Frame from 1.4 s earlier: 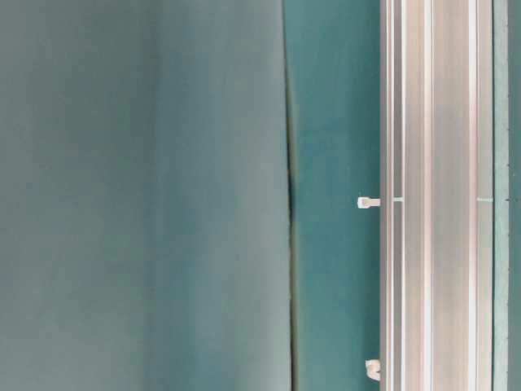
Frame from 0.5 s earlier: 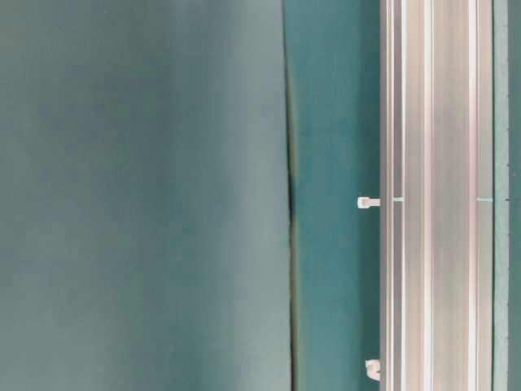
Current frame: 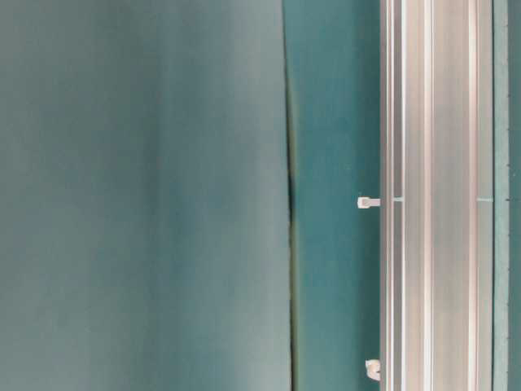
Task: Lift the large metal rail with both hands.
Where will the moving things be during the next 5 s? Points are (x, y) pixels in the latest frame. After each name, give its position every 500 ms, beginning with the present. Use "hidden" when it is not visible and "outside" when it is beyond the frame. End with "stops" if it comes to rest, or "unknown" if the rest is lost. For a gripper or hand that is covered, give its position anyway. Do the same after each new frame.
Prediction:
large silver metal rail: (436, 200) (436, 200) (436, 200) (436, 200) (436, 200) (436, 200) (436, 200) (436, 200) (428, 200) (328, 201) (217, 205)

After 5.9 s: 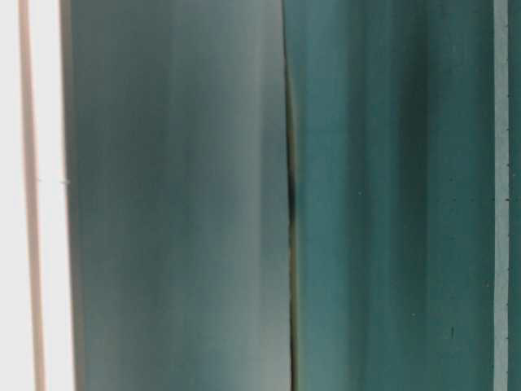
large silver metal rail: (16, 183) hidden hidden hidden hidden hidden (7, 171) (155, 180) (287, 197) (365, 202) (405, 200)

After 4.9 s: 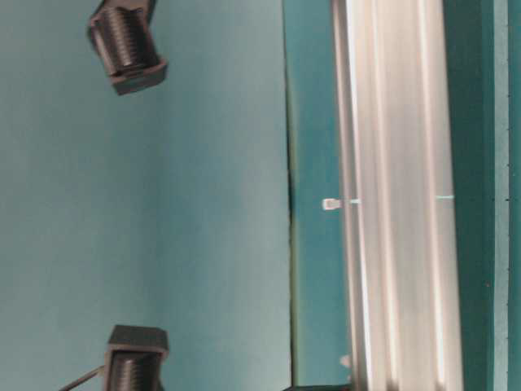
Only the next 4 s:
large silver metal rail: (397, 200) (430, 203) (435, 200) stops

